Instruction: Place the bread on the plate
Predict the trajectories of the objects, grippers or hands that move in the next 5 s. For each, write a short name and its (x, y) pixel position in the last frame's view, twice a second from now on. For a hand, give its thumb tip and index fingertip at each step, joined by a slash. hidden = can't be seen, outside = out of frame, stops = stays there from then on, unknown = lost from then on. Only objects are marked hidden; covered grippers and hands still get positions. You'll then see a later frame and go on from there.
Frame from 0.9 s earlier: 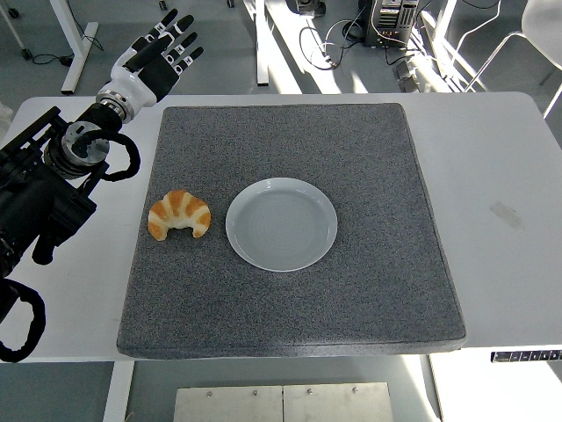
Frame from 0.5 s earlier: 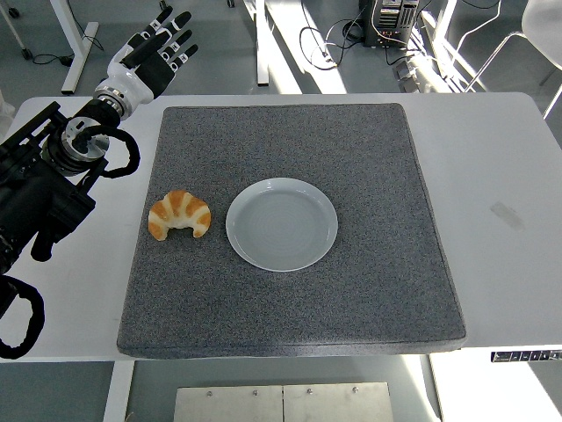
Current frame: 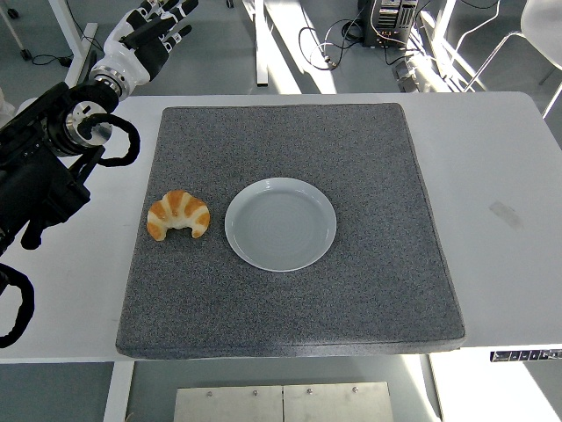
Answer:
croissant: (179, 214) (179, 214) (179, 214) (179, 214) (179, 214) (179, 214) (179, 214) (179, 214) (178, 218) (181, 215) (184, 151)
left robot hand: (174, 19)/(164, 0) (223, 27)/(185, 1) (192, 114)/(193, 45) (164, 172)/(193, 101) (162, 215)/(197, 150) (167, 233)/(204, 170) (174, 238)/(210, 179) (177, 238)/(208, 191) (180, 227)/(201, 200) (183, 218)/(201, 199) (186, 155)/(206, 136)

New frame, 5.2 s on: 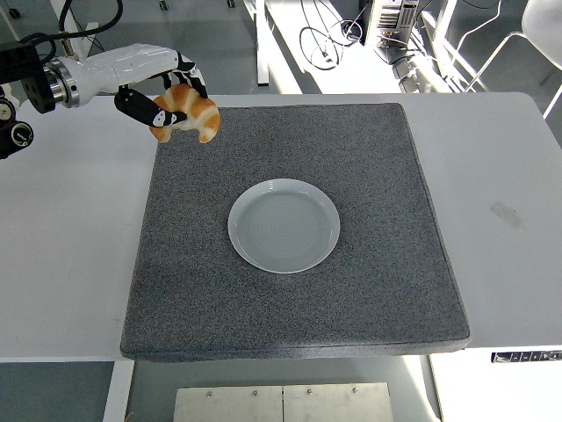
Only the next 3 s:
croissant: (184, 113) (244, 139) (289, 187) (291, 220) (284, 219) stops
left robot hand: (187, 117)/(207, 97) (246, 143)/(267, 127) (291, 190)/(314, 177) (294, 222)/(316, 211) (282, 226)/(315, 196) (273, 186)/(308, 126) (265, 83)/(265, 20)

